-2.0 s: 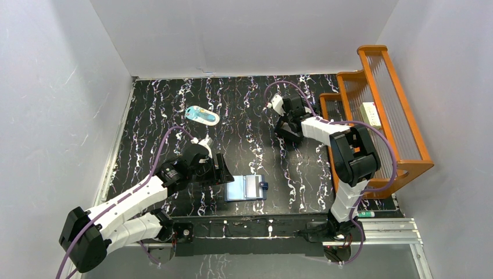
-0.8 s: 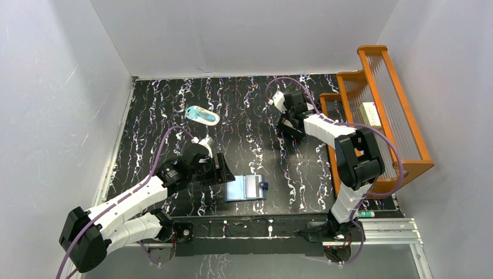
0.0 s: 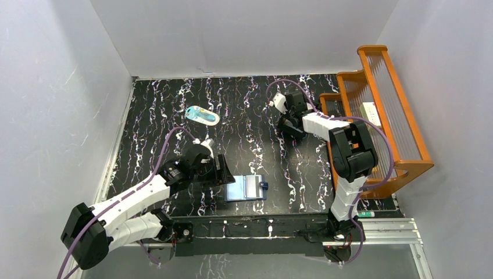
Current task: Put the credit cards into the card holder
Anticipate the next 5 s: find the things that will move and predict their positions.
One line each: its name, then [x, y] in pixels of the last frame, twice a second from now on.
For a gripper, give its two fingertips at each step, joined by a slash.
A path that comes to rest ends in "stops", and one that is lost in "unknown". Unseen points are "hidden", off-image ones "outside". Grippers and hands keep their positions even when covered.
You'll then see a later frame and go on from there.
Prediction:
silver credit card: hidden hidden hidden hidden hidden hidden hidden [261, 134] [249, 170] [250, 182] [249, 184]
robot's left gripper: [220, 183]/[234, 180] [221, 182]/[235, 179] [221, 183]/[235, 180] [221, 183]/[236, 180] [221, 183]/[236, 180] [221, 183]/[236, 180] [219, 184]/[232, 181] [220, 181]/[226, 179] [223, 188]/[228, 186] [225, 190]/[227, 189] [225, 191]/[227, 191]
robot's right gripper: [302, 118]/[305, 114] [303, 114]/[305, 112] [302, 117]/[306, 110] [303, 115]/[305, 112] [303, 112]/[304, 112] [302, 114]/[302, 114] [288, 115]/[288, 115] [257, 146]/[257, 146] [252, 175]/[252, 175] [254, 183]/[254, 183] [253, 185]/[253, 185]

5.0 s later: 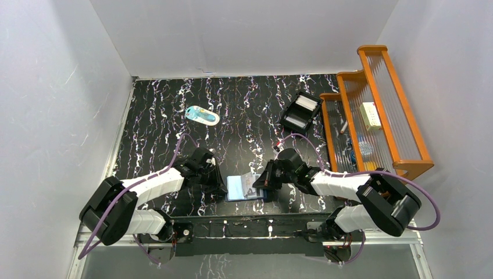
silver credit card: [249, 184] [247, 185] [245, 186] [244, 186] [241, 186] [237, 186] stops
robot's left gripper: [225, 191]/[227, 190] [226, 191]/[227, 191] [226, 191]/[227, 191] [225, 191]/[227, 191] [225, 191]/[227, 191] [225, 192]/[227, 191] [222, 192]/[226, 191] [226, 184]/[233, 181] stops
robot's right gripper: [253, 185]/[253, 185] [251, 187]/[251, 187] [247, 189]/[249, 190] [248, 187]/[252, 188] [242, 188]/[245, 189] [239, 187]/[243, 188] [237, 186]/[242, 185] [250, 175]/[255, 175] [252, 179]/[258, 179] stops

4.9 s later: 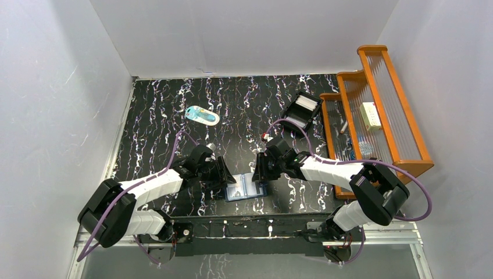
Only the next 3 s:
robot's left gripper: [227, 185]/[235, 181] [229, 184]/[237, 180] [233, 182]/[240, 178] [229, 185]/[237, 181] [230, 184]/[239, 180] [237, 180]/[244, 176] [246, 178]/[253, 175]

